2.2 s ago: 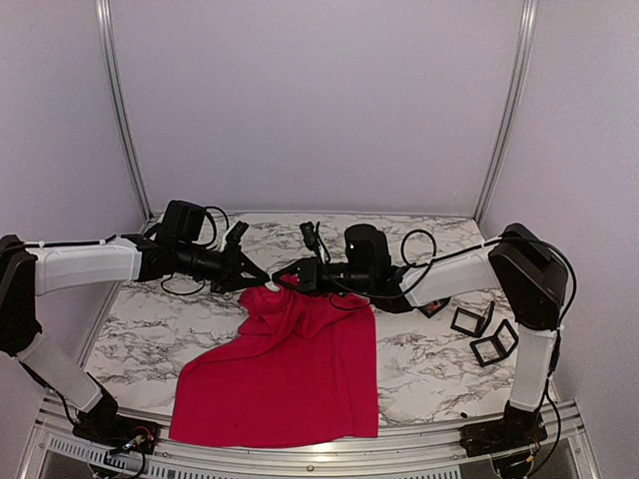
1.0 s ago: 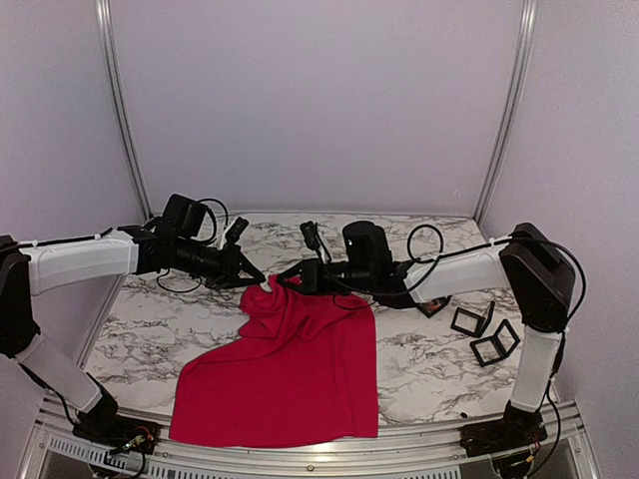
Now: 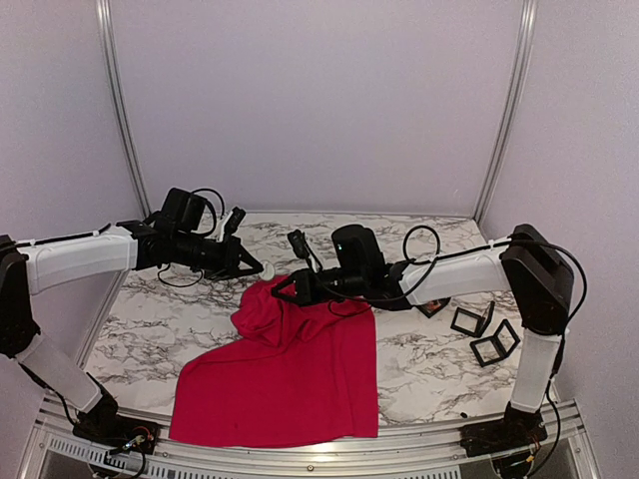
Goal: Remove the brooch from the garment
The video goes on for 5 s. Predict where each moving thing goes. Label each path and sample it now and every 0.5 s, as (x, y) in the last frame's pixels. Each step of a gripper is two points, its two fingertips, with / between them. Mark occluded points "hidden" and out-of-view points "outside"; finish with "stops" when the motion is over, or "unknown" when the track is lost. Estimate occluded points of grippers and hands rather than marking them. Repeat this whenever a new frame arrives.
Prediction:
round yellow-brown brooch with white back: (267, 271) (269, 266) (270, 264) (275, 263) (279, 261) stops
robot's left gripper: (260, 270)/(261, 269) (261, 259)/(262, 259) (264, 258)/(264, 258) (269, 259)/(269, 259) stops
robot's right gripper: (272, 293)/(273, 293) (266, 285)/(279, 283) (276, 255)/(292, 253) (280, 250)/(288, 248) (281, 253)/(284, 251) (281, 255)/(282, 255) stops

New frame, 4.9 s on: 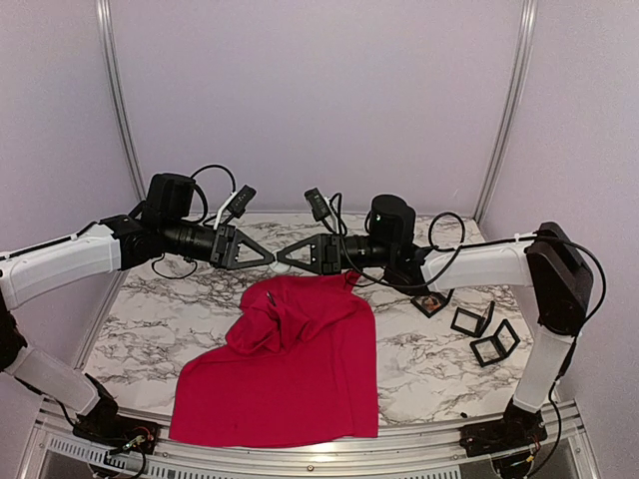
round yellow-brown brooch with white back: (281, 264) (280, 263) (279, 261) (278, 259) (278, 258) (279, 252) (280, 229) hidden (289, 228) (291, 233) (292, 238)
robot's left gripper: (272, 260)/(272, 260) (272, 259)/(272, 259) (271, 258)/(271, 258) (270, 255)/(270, 255) (270, 255)/(270, 255) (270, 249)/(270, 249) (276, 226)/(276, 226) (282, 223)/(282, 223) (281, 233)/(281, 234) (286, 243)/(286, 243) (287, 248)/(287, 248)
robot's right gripper: (279, 257)/(279, 256) (277, 256)/(277, 256) (275, 256)/(276, 255) (273, 251)/(274, 250) (270, 250)/(274, 248) (275, 237)/(282, 236) (287, 217)/(296, 220) (297, 208)/(305, 216) (298, 213)/(306, 223) (297, 223)/(303, 232) (298, 230)/(302, 236)

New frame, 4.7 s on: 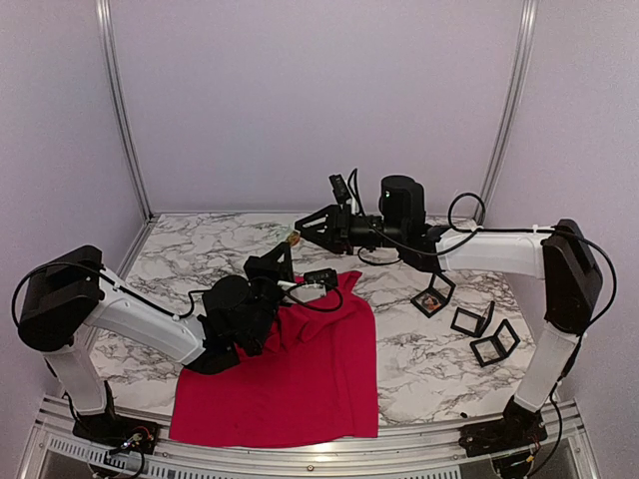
round yellow-brown brooch with white back: (293, 238) (292, 238) (290, 238) (289, 238) (292, 240) (314, 247) (358, 270) (412, 302) (447, 318) (465, 327) (476, 332)
robot's left gripper: (287, 246)/(287, 247) (287, 246)/(287, 247) (286, 246)/(286, 246) (280, 235)/(288, 258) (255, 214)/(281, 248) (214, 195)/(259, 222) (213, 213)/(253, 231) stops
robot's right gripper: (297, 226)/(302, 233) (296, 233)/(300, 238) (293, 239)/(295, 242) (292, 243)/(292, 243) (293, 238)/(294, 238) (318, 248)/(318, 248) (360, 269)/(360, 269) (420, 306)/(420, 306) (452, 319)/(452, 319) (467, 332)/(467, 332) (479, 329)/(479, 329)

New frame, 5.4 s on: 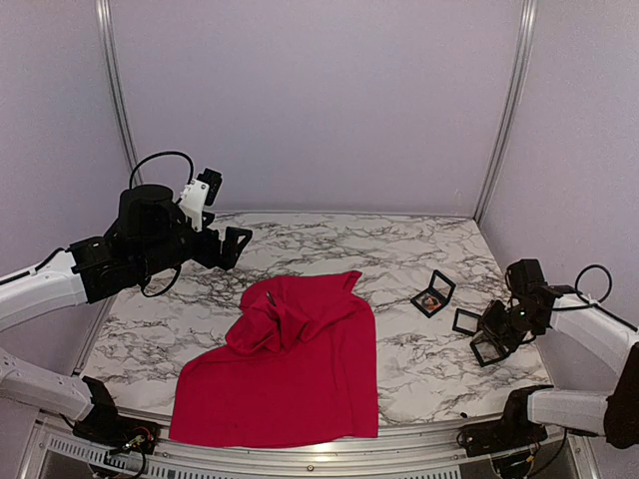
round yellow-brown brooch with white back: (480, 336) (482, 335) (483, 328) (481, 317) (474, 307) (469, 308) (467, 309) (466, 311) (468, 313) stops
robot's left gripper: (213, 217)/(250, 234) (212, 217)/(250, 234) (212, 217)/(250, 234) (212, 217)/(249, 233) (212, 217)/(249, 233) (212, 217)/(249, 233) (212, 217)/(249, 233) (212, 217)/(249, 233) (212, 217)/(250, 234) (215, 218)/(251, 235) (223, 230)/(258, 243)
robot's right gripper: (483, 335)/(483, 335) (486, 334)/(486, 334) (486, 326)/(486, 326) (485, 316)/(485, 316) (478, 304)/(478, 304) (471, 303)/(471, 303) (470, 307)/(470, 307) (470, 309)/(470, 309) (468, 310)/(474, 315) (466, 311)/(478, 320) (444, 297)/(472, 312)

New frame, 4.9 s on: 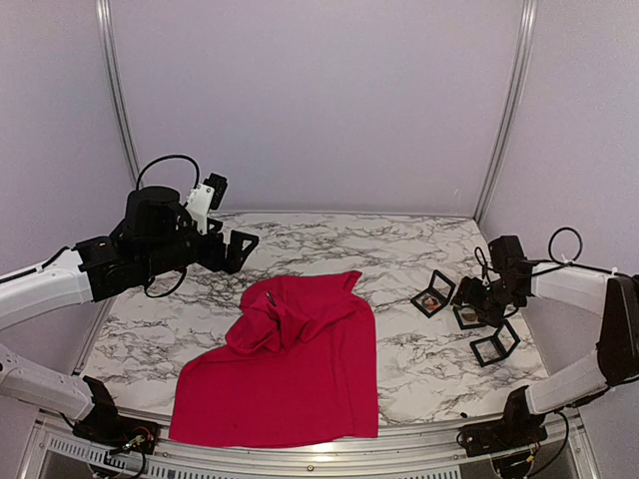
round blue brooch: (271, 298) (271, 298) (271, 298) (271, 298) (271, 299) (275, 300) (272, 291) (274, 287) (276, 287) stops
robot's left gripper: (221, 225)/(257, 240) (232, 261)/(267, 269) (246, 282)/(275, 282) (260, 282)/(276, 280) (265, 294)/(274, 293) (271, 293)/(271, 293) (266, 284)/(266, 284) (266, 280)/(266, 280) (267, 281)/(267, 281) (269, 284)/(269, 284) (272, 283)/(272, 283)
robot's right gripper: (451, 302)/(477, 317) (402, 271)/(433, 281) (330, 267)/(362, 267) (311, 269)/(342, 265) (314, 274)/(345, 269) (313, 274)/(345, 270) (305, 281)/(333, 275) (279, 298)/(304, 283) (274, 313)/(294, 301) (281, 304)/(281, 304) (285, 299)/(285, 298)

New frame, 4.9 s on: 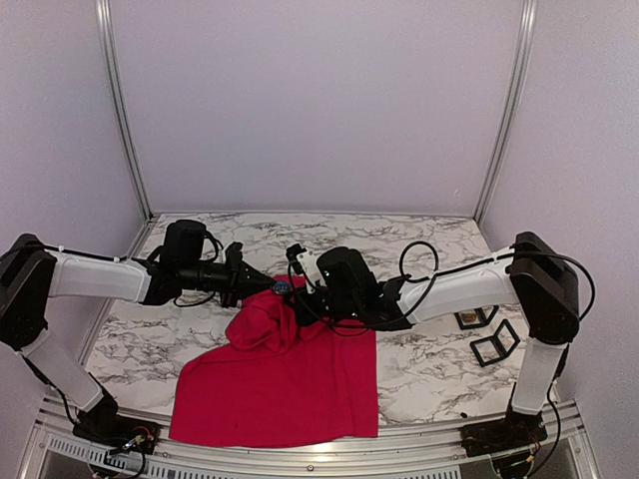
round blue brooch: (281, 287) (280, 287) (280, 289) (275, 289) (275, 289) (275, 289) (275, 288) (276, 286) (275, 280) (274, 271) (274, 271)
robot's left gripper: (272, 283)/(272, 283) (266, 288)/(271, 279) (251, 257)/(260, 257) (256, 278)/(265, 288) (258, 282)/(265, 292) (262, 290)/(268, 298) (267, 286)/(271, 291) (269, 289)/(269, 290) (268, 282)/(268, 282) stops
robot's right gripper: (285, 300)/(285, 300) (287, 298)/(287, 298) (287, 298)/(287, 298) (282, 299)/(282, 299) (282, 298)/(282, 298) (282, 298)/(282, 298) (282, 298)/(282, 298) (282, 298)/(282, 298) (283, 297)/(283, 297) (278, 288)/(278, 288) (278, 291)/(281, 290)

